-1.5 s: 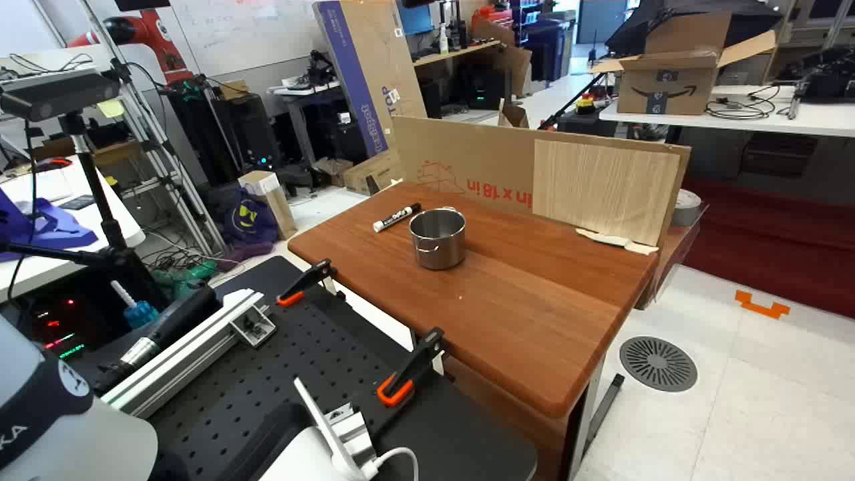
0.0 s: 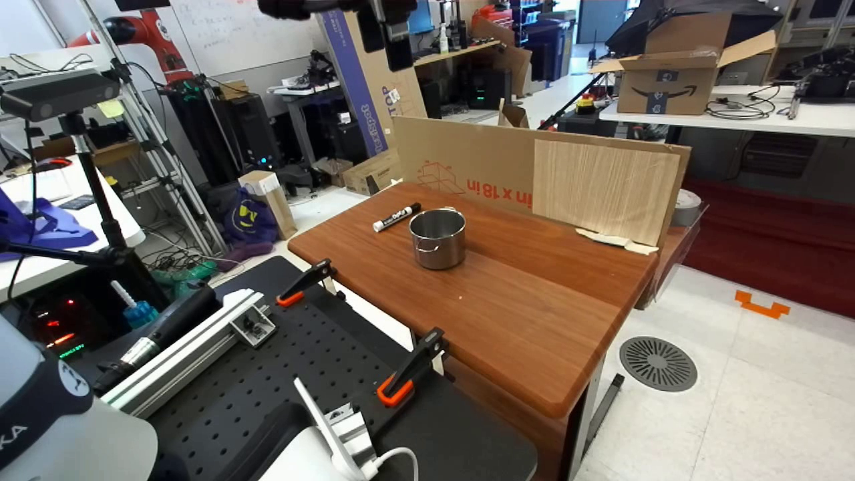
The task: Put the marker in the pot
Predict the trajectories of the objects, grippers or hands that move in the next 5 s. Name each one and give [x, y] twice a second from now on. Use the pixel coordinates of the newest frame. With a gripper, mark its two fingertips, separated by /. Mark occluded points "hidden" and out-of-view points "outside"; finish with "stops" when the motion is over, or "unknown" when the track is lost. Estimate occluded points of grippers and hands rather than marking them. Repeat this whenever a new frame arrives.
black and white marker: [397, 218] [397, 218] [397, 218] [397, 218] [397, 218] [397, 218] [398, 218] [408, 205] [419, 190] [437, 175] [468, 171]
gripper: [402, 67]/[377, 52] [398, 122]/[378, 106] [419, 166]/[398, 148] [415, 189]/[396, 173] [416, 200]/[397, 186] [418, 213]/[400, 199] [418, 218]/[407, 209] [419, 213]/[416, 210] [429, 190]/[425, 187] [456, 168]/[452, 165] [488, 161]/[485, 158]

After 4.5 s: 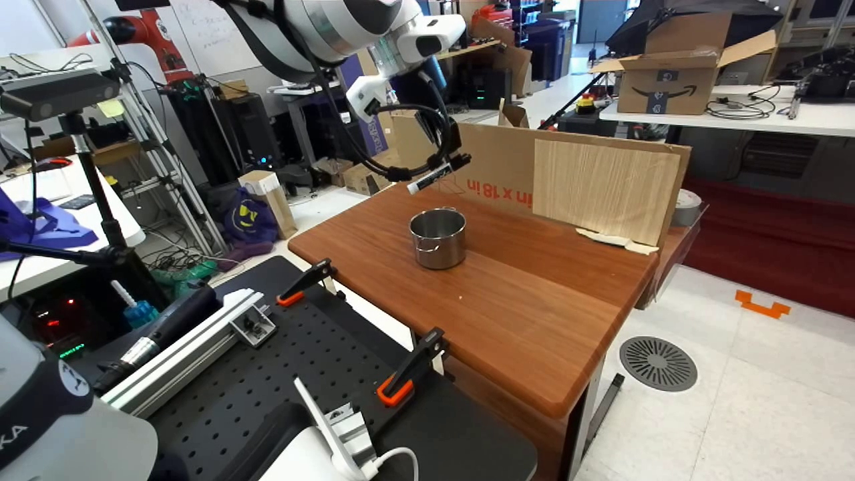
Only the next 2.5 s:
black and white marker: [440, 174] [466, 172] [450, 190] [446, 214] [446, 224] [446, 228]
gripper: [458, 167]/[454, 164] [488, 162]/[484, 159] [467, 180]/[465, 176] [464, 205]/[462, 201] [465, 214]/[460, 204] [463, 207]/[454, 187]

